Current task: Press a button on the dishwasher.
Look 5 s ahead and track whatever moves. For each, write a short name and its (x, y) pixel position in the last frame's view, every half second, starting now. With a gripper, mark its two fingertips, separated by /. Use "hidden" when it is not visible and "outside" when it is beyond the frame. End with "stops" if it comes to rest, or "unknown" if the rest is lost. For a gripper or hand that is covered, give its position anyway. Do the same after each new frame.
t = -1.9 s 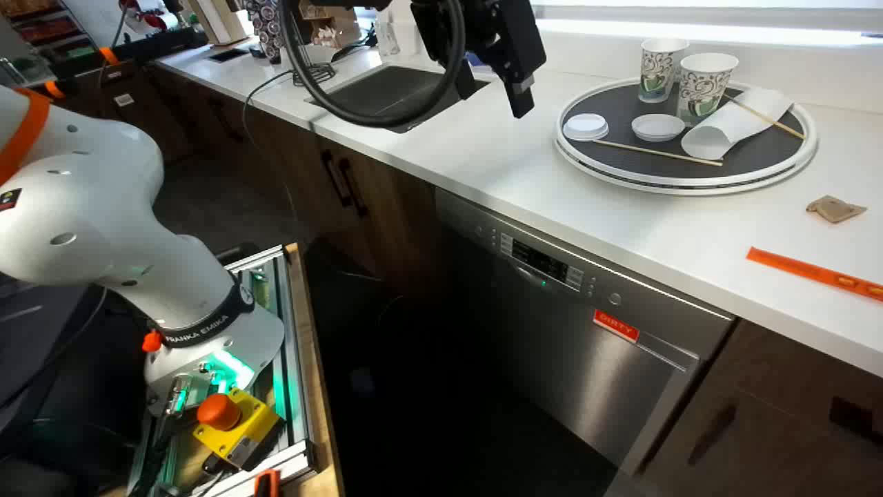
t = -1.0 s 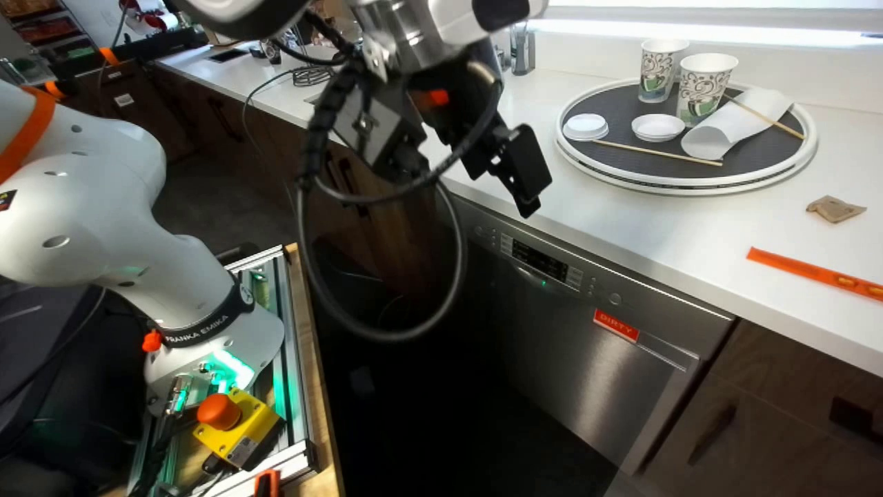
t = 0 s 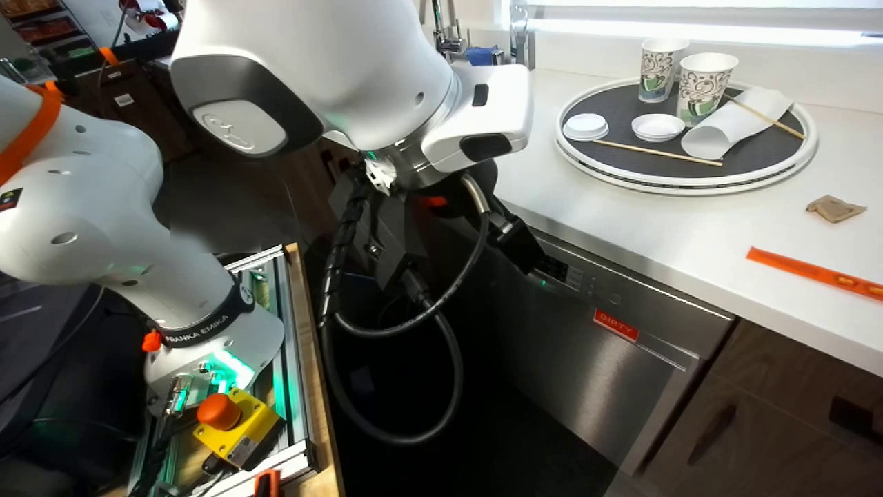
gripper: (530, 265)/(485, 226) (541, 293)/(495, 254) (530, 331)/(484, 290) (551, 351)/(505, 306) (563, 367)/(519, 320) (558, 390)/(520, 340) (587, 420)/(550, 367) (633, 417)/(591, 368) (641, 413)/(598, 365) (652, 403)/(608, 360) (654, 377)/(634, 360)

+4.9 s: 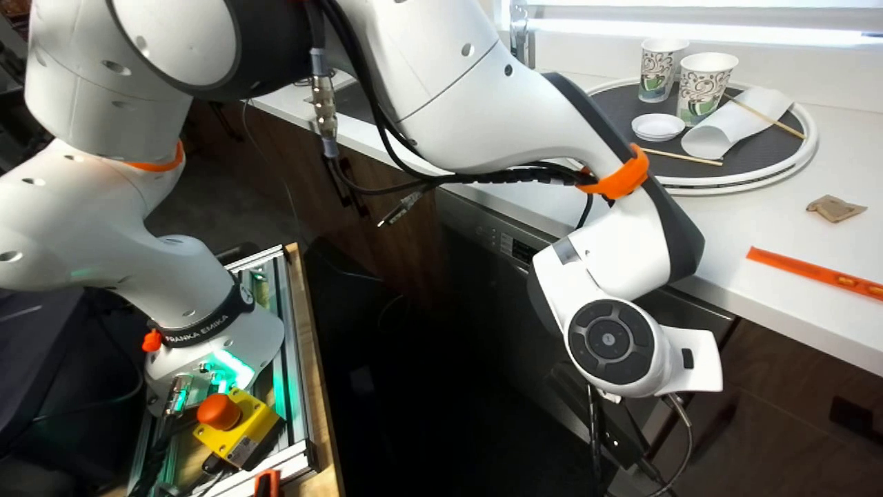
gripper: (655, 381)/(631, 360) (651, 356)/(650, 355) (649, 354)/(648, 354) (643, 350)/(643, 350) (623, 339)/(623, 339) (607, 329)/(606, 329) (595, 322)/(594, 322) (594, 322)/(593, 322) (590, 321)/(589, 321) (587, 339)/(586, 338) (597, 380)/(576, 363)

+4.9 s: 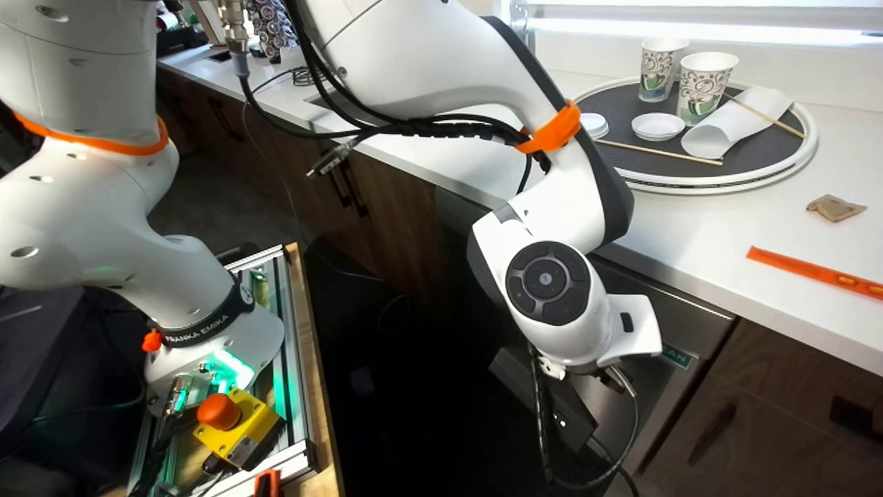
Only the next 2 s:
gripper: (595, 370)/(582, 360) (600, 397)/(559, 361) (598, 402)/(550, 357) (597, 388)/(547, 344) (600, 384)/(549, 341)

